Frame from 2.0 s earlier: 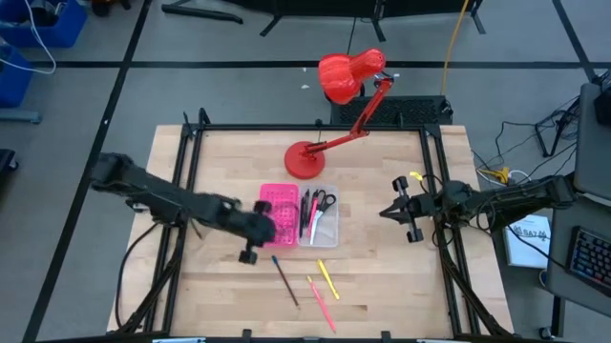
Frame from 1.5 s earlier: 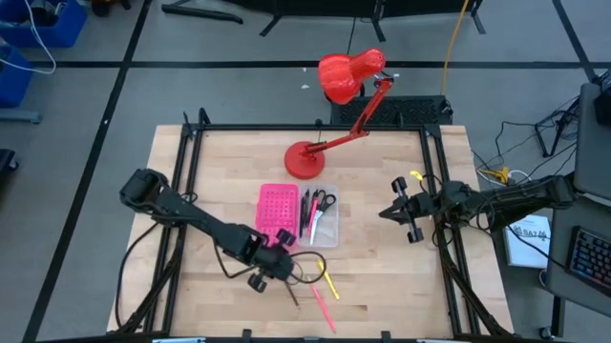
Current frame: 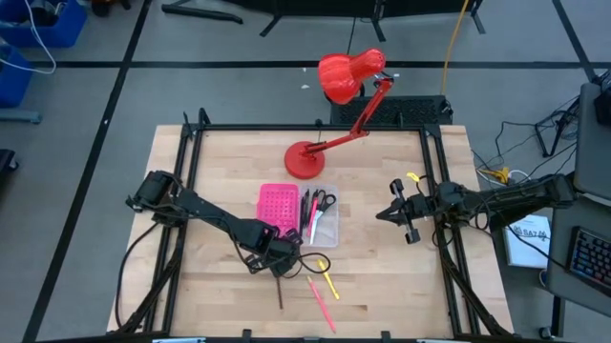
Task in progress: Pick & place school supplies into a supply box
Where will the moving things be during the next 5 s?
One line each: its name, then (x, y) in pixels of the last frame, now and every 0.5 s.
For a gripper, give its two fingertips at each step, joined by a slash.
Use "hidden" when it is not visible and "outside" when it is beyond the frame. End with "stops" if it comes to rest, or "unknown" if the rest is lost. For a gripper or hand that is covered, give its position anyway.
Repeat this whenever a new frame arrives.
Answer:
brown pencil with blue eraser: (278, 282) (278, 282) (278, 282) (280, 282) (286, 283) (294, 278) (308, 247) (316, 215) (316, 212) (322, 214) (322, 212)
robot's left gripper: (288, 254)/(279, 259) (280, 258)/(270, 262) (281, 260)/(271, 263) (280, 259)/(272, 261) (280, 260)/(277, 261) (291, 262)/(289, 262) (306, 232)/(305, 232) (311, 196)/(311, 196) (311, 204)/(311, 204) (317, 197)/(317, 197) (322, 200)/(321, 200)

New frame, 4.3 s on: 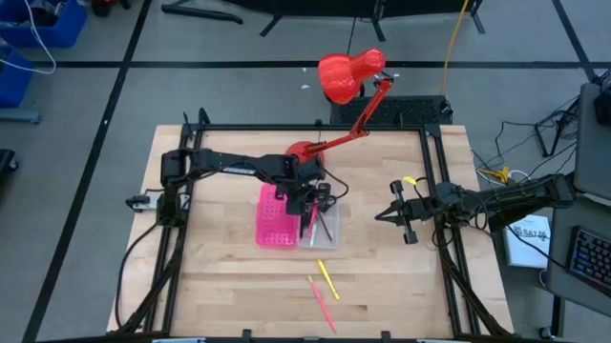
robot's left gripper: (313, 201)/(312, 201) (318, 202)/(318, 202) (324, 197)/(322, 197) (335, 207)/(334, 207) (337, 201)/(336, 201) (337, 195)/(336, 195) (282, 172)/(282, 172) (255, 197)/(255, 198) (254, 195)/(254, 196) stops
robot's right gripper: (375, 219)/(375, 219) (374, 219)/(374, 219) (374, 219)/(374, 219) (375, 218)/(375, 218) (375, 218)/(375, 218) (374, 214)/(374, 214) (373, 214)/(373, 214) (362, 195)/(362, 195) (336, 203)/(336, 203) stops

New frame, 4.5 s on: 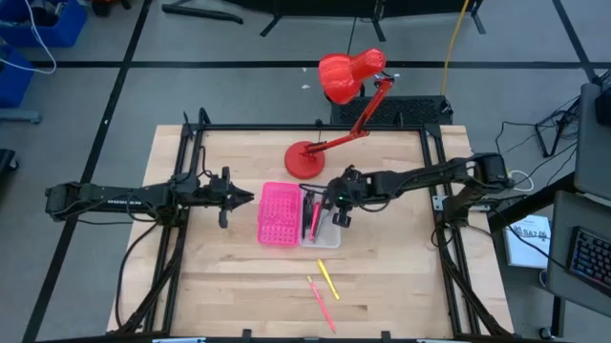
robot's right gripper: (333, 199)/(333, 199) (335, 200)/(335, 200) (333, 198)/(333, 198) (334, 233)/(334, 233) (327, 301)/(327, 301) (335, 285)/(335, 285) (328, 288)/(337, 280) (331, 286)/(339, 278) (346, 277)/(348, 272) (342, 272)/(343, 271) (334, 283)/(335, 282)

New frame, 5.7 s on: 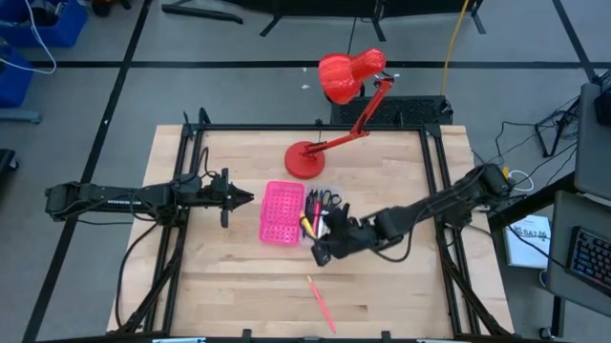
yellow pen: (312, 234) (321, 215) stops
robot's left gripper: (254, 195)/(254, 198) (254, 195)/(254, 198) (254, 197)/(254, 200) (254, 197)/(254, 200) (254, 197)/(254, 200) (253, 197)/(253, 201) (254, 197)/(254, 200) (254, 192)/(254, 195) (255, 194)/(255, 195) (253, 213)/(253, 213) (253, 214)/(253, 214)
robot's right gripper: (315, 242)/(316, 242) (319, 219)/(320, 219) (314, 218)/(314, 219) (316, 216)/(317, 216) (316, 217)/(320, 217) (305, 213)/(309, 210) (325, 230)/(325, 224) (373, 210)/(373, 210) (378, 213)/(378, 213) (379, 223)/(379, 223) (349, 251)/(349, 251)

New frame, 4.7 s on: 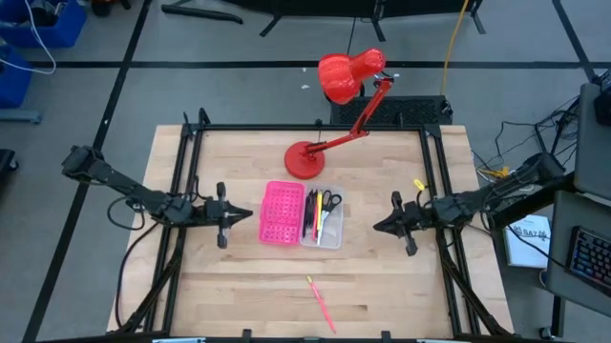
pink pencil: (322, 305) (322, 305) (322, 305) (322, 305) (322, 305) (322, 305) (324, 302) (329, 295) (330, 288) (327, 296) (321, 253)
robot's right gripper: (374, 227)/(374, 227) (334, 270)/(334, 270) (316, 295)/(316, 295) (306, 287)/(308, 285) (301, 282)/(310, 273) (309, 285)/(316, 278) (324, 276)/(327, 273) (324, 272)/(325, 272) (313, 272)/(314, 271) (311, 281)/(311, 280) (308, 232)/(309, 232)

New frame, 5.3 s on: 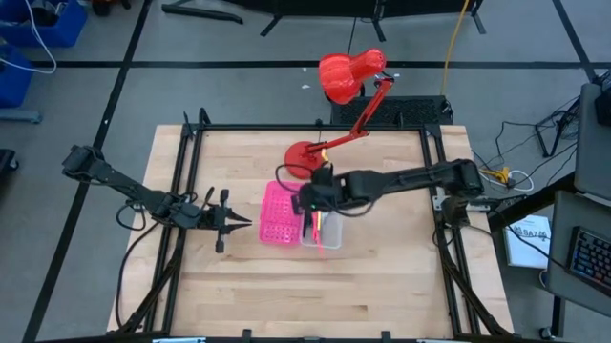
pink pencil: (318, 227) (319, 211) (321, 207) (325, 209) (324, 210) (328, 212) stops
robot's left gripper: (252, 222)/(252, 225) (252, 225)/(252, 227) (252, 225)/(252, 227) (252, 225)/(252, 227) (252, 225)/(252, 227) (252, 224)/(252, 227) (252, 224)/(252, 227) (252, 224)/(252, 227) (251, 223)/(251, 226) (243, 202)/(243, 202) (241, 203)/(241, 203)
robot's right gripper: (310, 201)/(310, 201) (316, 188)/(316, 188) (319, 189)/(320, 189) (323, 191)/(324, 192) (315, 190)/(320, 190) (315, 193)/(320, 192) (321, 200)/(325, 199) (316, 193)/(320, 191) (329, 198)/(329, 197) (368, 198)/(368, 198) (376, 202)/(376, 202)

